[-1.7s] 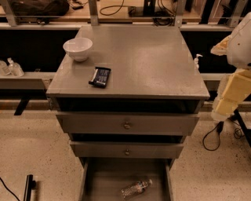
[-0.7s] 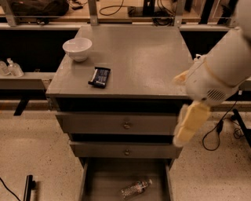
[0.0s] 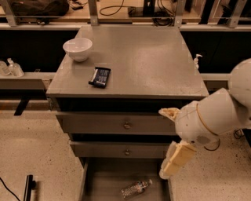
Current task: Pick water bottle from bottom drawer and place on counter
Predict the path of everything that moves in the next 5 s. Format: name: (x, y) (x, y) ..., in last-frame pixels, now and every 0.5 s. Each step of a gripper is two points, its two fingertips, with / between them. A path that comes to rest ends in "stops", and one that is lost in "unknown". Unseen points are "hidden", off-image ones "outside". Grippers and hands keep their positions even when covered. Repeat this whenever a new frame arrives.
robot gripper with yellow fingers: (160, 111)/(164, 177) (153, 120)/(160, 182) (147, 128)/(156, 187) (140, 137)/(153, 192) (135, 147)/(151, 196) (129, 158)/(150, 199) (130, 164)/(152, 199) (137, 170)/(156, 199) (141, 172)/(158, 199) (144, 173)/(161, 199) (148, 172)/(162, 199)

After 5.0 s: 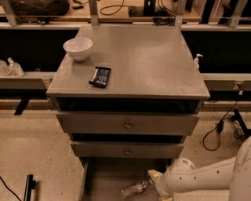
robot gripper with yellow fingers: (148, 172)/(162, 199) (145, 168)/(159, 199) (143, 167)/(154, 199) (140, 168)/(150, 199) (138, 169)/(146, 199) (138, 169)/(144, 199) (138, 171)/(143, 199) (138, 173)/(143, 199) (137, 176)/(143, 199) (137, 178)/(143, 199) (137, 178)/(141, 198)

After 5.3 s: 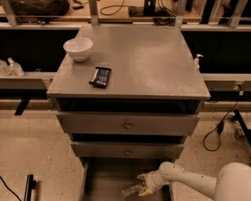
clear plastic water bottle: (136, 189) (136, 189) (136, 188) (135, 189) (135, 190) (134, 187) (134, 185) (134, 185) (139, 184) (148, 175) (157, 160)
robot gripper with yellow fingers: (137, 177)/(139, 195) (137, 178)/(139, 196) (137, 179)/(139, 196) (137, 181)/(139, 196) (136, 183)/(138, 197) (135, 178)/(138, 194) (136, 175)/(140, 192) (135, 175)/(141, 192) (140, 172)/(146, 191) (149, 162)/(157, 181) (158, 146)/(167, 166)

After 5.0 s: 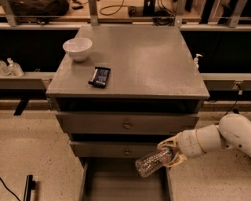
clear plastic water bottle: (157, 160) (164, 143) (170, 126) (172, 109) (164, 90) (156, 72) (153, 66) (152, 66) (151, 64) (149, 62) (147, 61)
robot gripper with yellow fingers: (158, 146)/(167, 166) (165, 129)/(174, 150) (173, 111)/(181, 134) (176, 94)/(183, 118) (168, 78)/(174, 100) (161, 62)/(165, 83) (158, 56)/(161, 76) (158, 56)/(160, 76) (156, 54)/(158, 75) (157, 50)/(161, 79) (158, 45)/(164, 84)

